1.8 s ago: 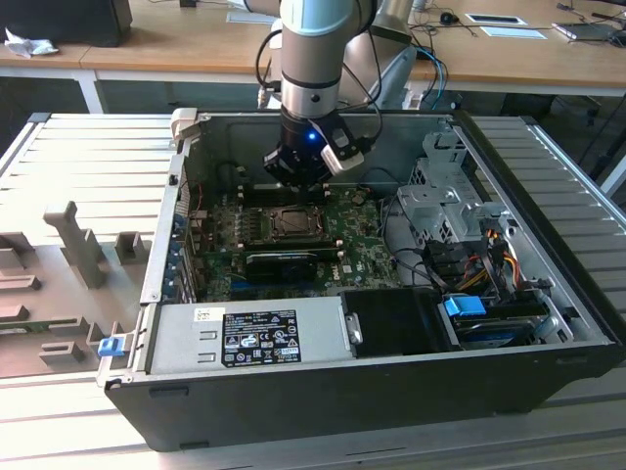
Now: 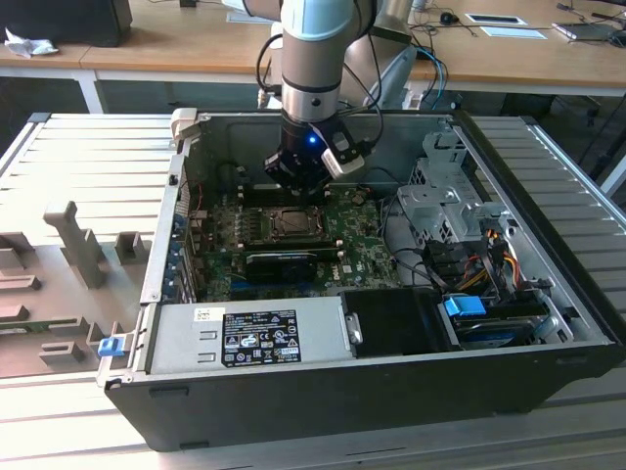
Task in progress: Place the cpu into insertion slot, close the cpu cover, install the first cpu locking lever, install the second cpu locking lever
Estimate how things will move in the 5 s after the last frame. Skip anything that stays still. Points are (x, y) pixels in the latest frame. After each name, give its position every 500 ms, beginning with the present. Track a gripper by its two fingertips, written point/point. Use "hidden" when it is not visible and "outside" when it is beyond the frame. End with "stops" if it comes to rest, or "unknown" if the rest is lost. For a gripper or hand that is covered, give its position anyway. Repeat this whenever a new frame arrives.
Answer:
gripper: (305, 211)/(305, 211) (305, 212)/(305, 212) (305, 209)/(305, 209) (305, 206)/(305, 206) (305, 208)/(305, 208) (306, 201)/(306, 201) (307, 194)/(306, 194) (308, 203)/(307, 203) (311, 231)/(310, 231) (301, 236)/(301, 236) (294, 242)/(294, 242)

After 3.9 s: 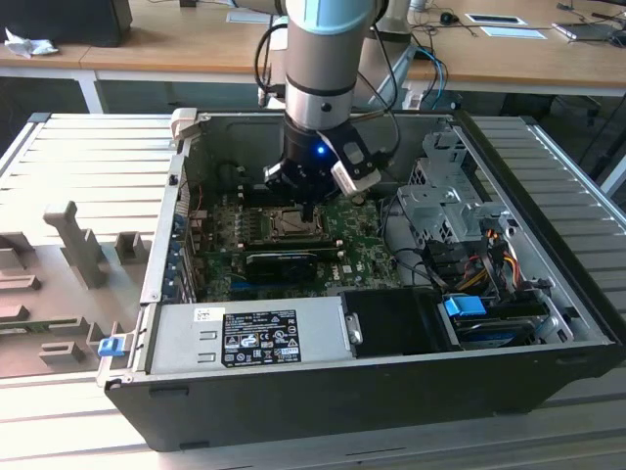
second metal CPU locking lever: (295, 226) (295, 229) (294, 231) (293, 234) stops
gripper: (311, 228)/(310, 228) (305, 235)/(305, 235) (295, 241)/(294, 241) (292, 241)/(291, 241) (285, 245)/(284, 245) (280, 249)/(279, 249) (278, 249)/(277, 249) stops

